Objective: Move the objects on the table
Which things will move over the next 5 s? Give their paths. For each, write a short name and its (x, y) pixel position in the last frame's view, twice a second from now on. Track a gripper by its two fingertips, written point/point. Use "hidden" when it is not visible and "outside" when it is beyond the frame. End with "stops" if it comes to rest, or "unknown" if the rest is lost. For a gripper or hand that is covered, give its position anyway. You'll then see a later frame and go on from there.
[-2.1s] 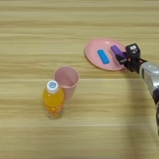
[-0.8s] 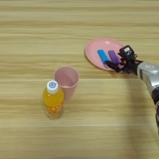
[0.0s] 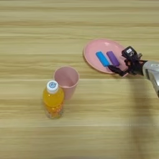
purple block: (113, 59) (117, 66) (120, 74) (122, 85) (125, 95) (128, 106) stops
blue block: (103, 59) (106, 65) (108, 74) (111, 86) (113, 99) (116, 111) stops
pink oval plate: (106, 56) (110, 62) (113, 71) (115, 82) (118, 94) (120, 105) stops
black two-finger gripper: (108, 66)/(121, 55) (107, 75)/(119, 61) (109, 84)/(118, 67) (114, 98)/(118, 78) (118, 113)/(118, 88) (123, 127)/(119, 99) (114, 110)/(113, 84) (105, 93)/(107, 69) (95, 81)/(100, 57) (84, 86)/(88, 60) (73, 92)/(76, 62)

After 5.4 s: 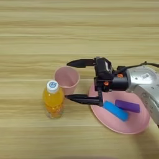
orange juice bottle: (53, 100) (53, 100) (53, 100) (53, 100) (53, 99) (52, 95) (56, 74) (74, 45) (96, 27) (120, 28) (132, 40)
black two-finger gripper: (65, 96)/(67, 65) (53, 100)/(55, 69) (48, 101)/(51, 70) (47, 97)/(49, 75) (47, 93)/(48, 79) (46, 89)/(47, 74) (51, 67)/(54, 51) (71, 35)/(76, 20) (94, 13)/(102, 2) (120, 13)/(130, 4) (131, 26)/(142, 19)

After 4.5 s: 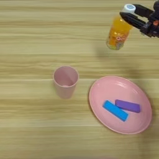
orange juice bottle: (120, 28) (132, 40) (130, 51) (129, 53) stops
black two-finger gripper: (120, 13)/(130, 4) (131, 26)/(142, 19) (128, 38)/(138, 32) (127, 40)/(137, 35) (125, 42)/(136, 36) (123, 43)/(136, 34) (123, 33)/(143, 21) (107, 38)/(124, 18) (93, 72)/(101, 48) (82, 91)/(87, 67) (75, 91)/(80, 68)

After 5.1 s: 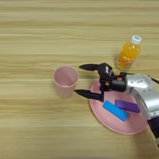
pink plastic cup: (66, 82) (66, 82) (66, 82) (66, 82) (65, 81) (66, 76) (76, 55) (101, 37) (139, 24) (149, 38) (158, 52)
black two-finger gripper: (74, 90)/(79, 67) (70, 93)/(75, 69) (66, 92)/(72, 68) (63, 91)/(69, 68) (59, 90)/(65, 67) (60, 84)/(67, 61) (68, 63)/(80, 40) (93, 44)/(109, 22) (132, 29)/(149, 12) (144, 41)/(154, 27) (157, 52)/(158, 41)

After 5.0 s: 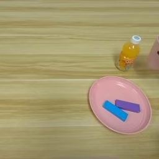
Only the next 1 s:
pink plastic cup: (158, 52) (158, 61) (158, 64)
black two-finger gripper: (157, 52)/(158, 41) (149, 60)/(158, 49) (149, 62)/(158, 51)

